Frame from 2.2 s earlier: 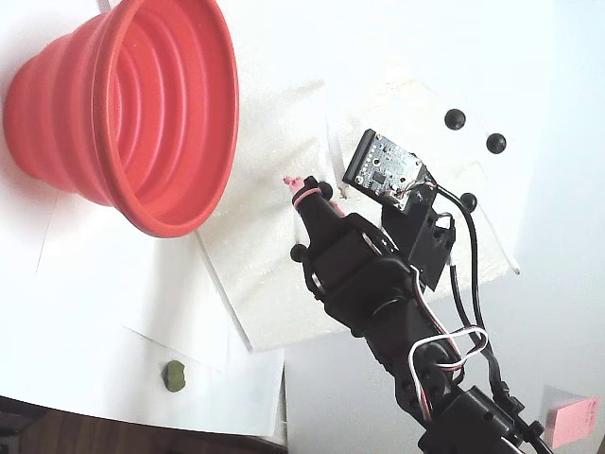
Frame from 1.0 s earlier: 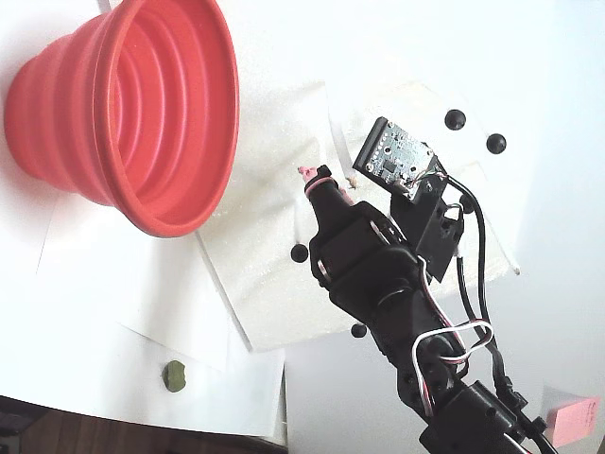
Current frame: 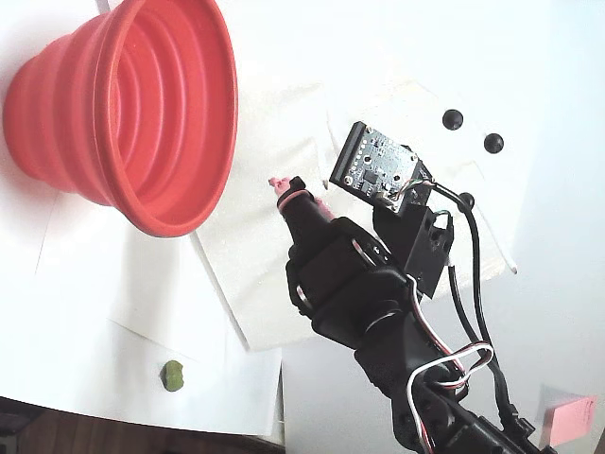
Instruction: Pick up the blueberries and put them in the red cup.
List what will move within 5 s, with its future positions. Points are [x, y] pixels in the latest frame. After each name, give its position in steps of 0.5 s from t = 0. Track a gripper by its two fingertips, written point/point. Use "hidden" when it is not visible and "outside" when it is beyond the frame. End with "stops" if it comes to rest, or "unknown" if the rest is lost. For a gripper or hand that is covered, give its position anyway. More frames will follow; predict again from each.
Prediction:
black gripper with pink fingertips: [280, 184]/[298, 194] [281, 173]/[299, 184] [278, 158]/[296, 171] [247, 149]/[267, 162] [233, 135]/[255, 149] [232, 132]/[254, 148] [261, 151]/[280, 164] [309, 189]/[321, 197] [337, 236]/[346, 239] [358, 267]/[365, 269] [363, 283]/[369, 285]

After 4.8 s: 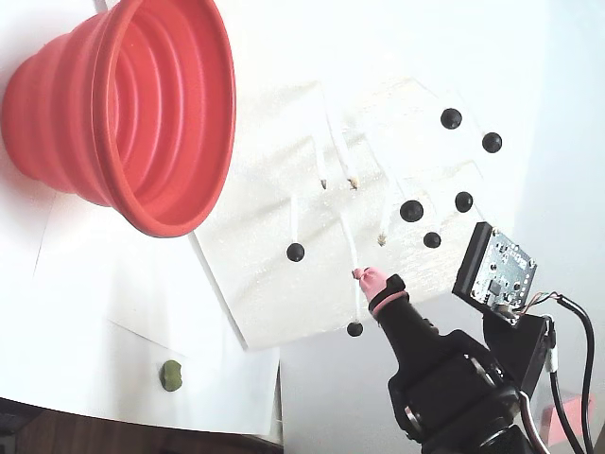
black gripper with pink fingertips: [368, 277]/[373, 279] [356, 293]/[363, 294] [339, 300]/[350, 302] [324, 295]/[341, 301] [311, 288]/[332, 297] [306, 274]/[328, 285] [297, 261]/[322, 274] [292, 248]/[317, 264] [290, 241]/[315, 257] [286, 240]/[310, 254] [283, 238]/[305, 252]

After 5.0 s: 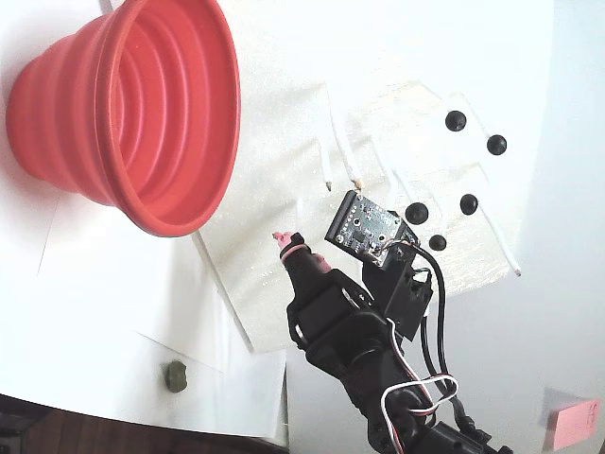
black gripper with pink fingertips: [283, 238]/[305, 252] [291, 234]/[312, 246] [285, 238]/[305, 249] [281, 241]/[301, 252] [263, 251]/[284, 259] [269, 242]/[290, 251] [274, 233]/[294, 242] [268, 221]/[289, 230] [263, 197]/[284, 208] [245, 163]/[269, 177] [224, 128]/[251, 145]

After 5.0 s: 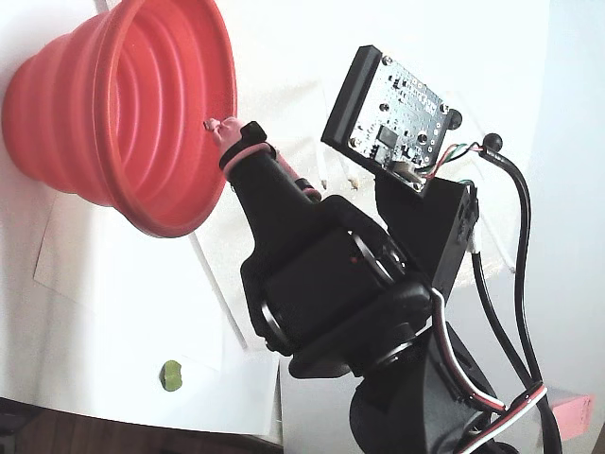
black gripper with pink fingertips: [224, 128]/[251, 145] [211, 113]/[242, 132] [261, 139]/[287, 157] [322, 168]/[340, 184] [374, 190]/[384, 204] [410, 210]/[414, 223] [437, 231]/[439, 242] [465, 253]/[463, 262] [468, 265]/[466, 274] [470, 250]/[469, 265] [471, 233]/[471, 252]

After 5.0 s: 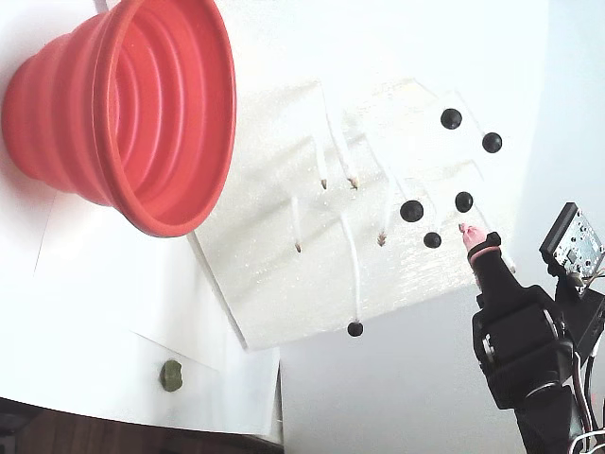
black gripper with pink fingertips: [471, 233]/[471, 252] [468, 219]/[470, 239] [465, 211]/[468, 231] [462, 205]/[466, 225] [460, 197]/[465, 218] [458, 190]/[464, 212] [455, 187]/[460, 208] [462, 182]/[467, 202] [463, 183]/[468, 202] [458, 185]/[463, 203] [444, 190]/[450, 207]

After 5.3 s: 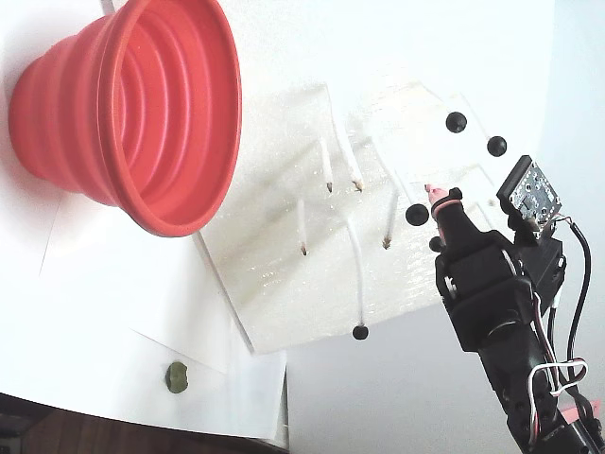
black gripper with pink fingertips: [436, 193]/[442, 210] [430, 189]/[436, 207] [423, 185]/[430, 203] [400, 184]/[409, 202] [368, 181]/[379, 199] [331, 168]/[345, 189] [295, 155]/[311, 180] [280, 146]/[293, 165] [321, 152]/[329, 164] [366, 181]/[372, 191] [396, 219]/[399, 226]

